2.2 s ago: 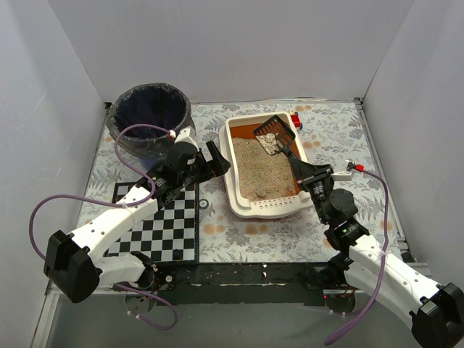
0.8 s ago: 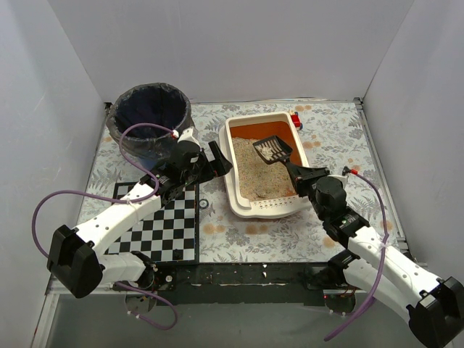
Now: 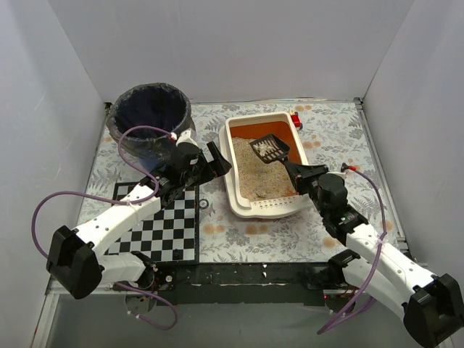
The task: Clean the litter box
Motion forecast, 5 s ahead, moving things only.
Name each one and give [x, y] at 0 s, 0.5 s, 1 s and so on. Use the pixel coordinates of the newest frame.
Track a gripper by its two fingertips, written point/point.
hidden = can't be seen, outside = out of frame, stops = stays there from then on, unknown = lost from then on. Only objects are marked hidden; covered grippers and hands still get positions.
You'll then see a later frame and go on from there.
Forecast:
black slotted litter scoop: [275, 152] [269, 151] [266, 149] [265, 147] [267, 147] [268, 147] [268, 148] [271, 147] [277, 141] [264, 127] [211, 91]
beige litter clumps: [265, 148] [259, 147] [254, 145] [252, 144] [256, 144] [257, 143] [258, 144] [262, 143] [267, 136] [253, 123] [199, 92]
robot's left gripper: [208, 173]/[230, 164] [209, 174]/[231, 165] [209, 174]/[231, 165] [209, 175]/[231, 166] [208, 175]/[230, 166] [208, 175]/[230, 166] [207, 173]/[229, 165] [201, 174]/[224, 166] [200, 173]/[223, 165] [196, 174]/[220, 166] [193, 180]/[215, 173]
robot's right gripper: [287, 163]/[287, 165] [285, 161]/[285, 162] [284, 157]/[284, 159] [283, 156]/[283, 158] [286, 158]/[286, 159] [281, 159]/[282, 161] [285, 157]/[285, 158] [285, 157]/[285, 158] [291, 155]/[291, 157] [284, 143]/[285, 145] [227, 92]/[228, 93]

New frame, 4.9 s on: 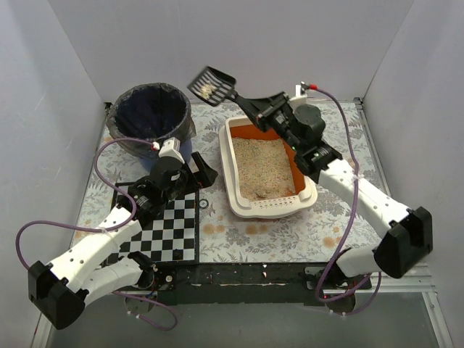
black slotted litter scoop: [220, 90] [156, 97] [153, 102] [153, 107] [242, 69] [263, 119] [256, 149] [256, 146] [258, 141] [248, 143] [264, 148]
beige litter clumps: [207, 90] [149, 103] [142, 114] hidden hidden hidden hidden hidden hidden hidden hidden
robot's left gripper: [193, 180]/[216, 172] [190, 181]/[212, 174] [188, 183]/[211, 175] [187, 183]/[210, 175] [193, 174]/[216, 165] [226, 153]/[247, 146] [228, 152]/[236, 150] stops
robot's right gripper: [240, 102]/[240, 103] [175, 99]/[177, 99] [172, 110]/[173, 107] [170, 118]/[170, 115] [242, 78]/[245, 76] [294, 133]/[297, 133] [254, 147]/[256, 146] [259, 139]/[261, 139] [272, 134]/[274, 134] [251, 135]/[253, 135] [271, 142]/[273, 142]

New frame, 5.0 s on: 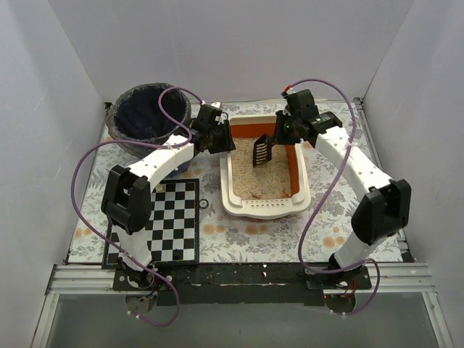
black slotted litter scoop: [265, 148] [279, 157] [263, 155] [252, 150] [252, 149] [253, 147] [257, 149] [264, 149] [278, 144] [281, 150] [282, 148]
white and orange litter box: [264, 166] [264, 166] [264, 166] [262, 164] [262, 161] [264, 156] [268, 160] [273, 166] stops
robot's left gripper: [227, 150]/[235, 148] [227, 149]/[235, 148] [227, 150]/[235, 148] [225, 147]/[233, 145] [226, 144]/[234, 143] [227, 140]/[234, 140] [232, 142]/[240, 141] [228, 147]/[245, 144] [220, 144]/[243, 139] [222, 145]/[243, 139] [222, 148]/[243, 143]
robot's right gripper: [272, 142]/[274, 142] [288, 149]/[290, 150] [272, 155]/[273, 156] [257, 151]/[258, 152] [259, 150]/[261, 151] [263, 151]/[264, 151] [267, 157]/[269, 158] [275, 154]/[277, 155] [285, 153]/[287, 155] [291, 165]/[292, 166] [294, 159]/[293, 160]

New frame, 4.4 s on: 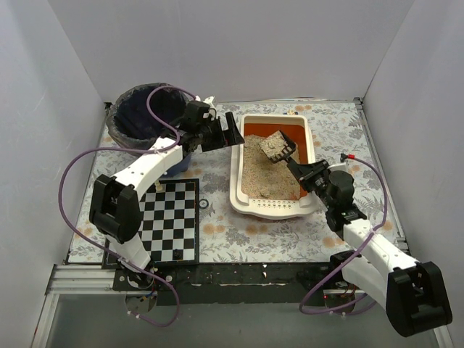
black slotted litter scoop: [281, 151] [282, 149] [283, 147] [285, 141] [285, 144] [283, 149] [282, 147] [281, 146] [280, 147] [275, 134] [249, 92]
small beige litter clump: hidden hidden hidden [278, 137] [277, 140] [273, 145] [270, 144] [267, 144] [265, 145] [261, 132] [235, 95]
robot's left gripper: [222, 146]/[243, 141] [222, 146]/[243, 142] [224, 150]/[244, 146] [225, 152]/[245, 147] [225, 152]/[245, 146] [223, 152]/[243, 146] [222, 153]/[242, 147] [220, 152]/[240, 147] [216, 155]/[236, 150] [210, 160]/[231, 155] [204, 163]/[224, 157]
robot's right gripper: [290, 164]/[291, 165] [295, 157]/[295, 159] [293, 158]/[292, 159] [293, 155]/[293, 157] [291, 160]/[291, 161] [288, 163]/[289, 164] [289, 161]/[289, 162] [292, 159]/[293, 161] [288, 162]/[289, 163] [290, 154]/[291, 155] [270, 115]/[270, 117]

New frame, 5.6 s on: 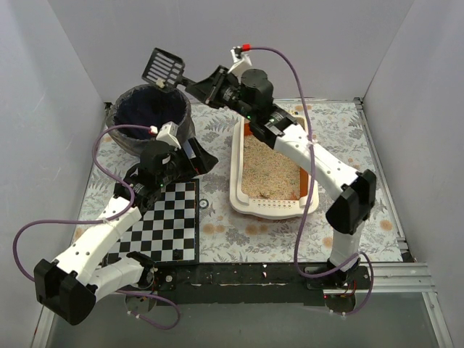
black slotted litter scoop: [170, 73] [149, 105] [158, 93] [176, 83] [237, 81] [268, 122] [270, 140] [264, 138] [264, 139] [267, 143] [260, 142]
small beige litter clump: [160, 82] [148, 112] hidden hidden hidden hidden hidden hidden hidden hidden hidden
robot's left gripper: [195, 165]/[217, 159] [194, 168]/[215, 161] [194, 168]/[215, 162] [194, 168]/[216, 162] [204, 166]/[225, 160] [219, 155]/[239, 148] [226, 153]/[246, 146] [227, 155]/[247, 148] stops
robot's right gripper: [189, 88]/[191, 89] [169, 117]/[170, 115] [175, 108]/[177, 106] [191, 102]/[193, 100] [259, 91]/[261, 90] [289, 135]/[290, 133] [284, 143]/[284, 141] [274, 140]/[273, 139] [277, 149]/[276, 147] [279, 148]/[278, 146] [271, 146]/[271, 144]

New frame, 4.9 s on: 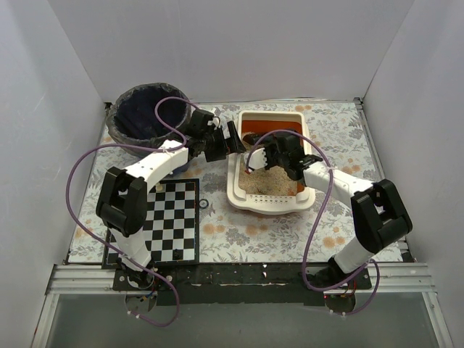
black slotted litter scoop: [258, 141] [273, 148] [260, 163] [257, 164] [254, 165] [251, 166] [261, 155] [260, 161] [268, 152] [292, 154] [284, 169]
robot's right gripper: [272, 145]/[272, 142] [282, 153]/[282, 151] [271, 164]/[270, 162] [277, 156]/[278, 153] [274, 153]/[276, 152] [257, 163]/[259, 162] [269, 148]/[271, 148] [260, 173]/[262, 172] [272, 151]/[274, 150] [298, 156]/[300, 156] [289, 170]/[292, 171]

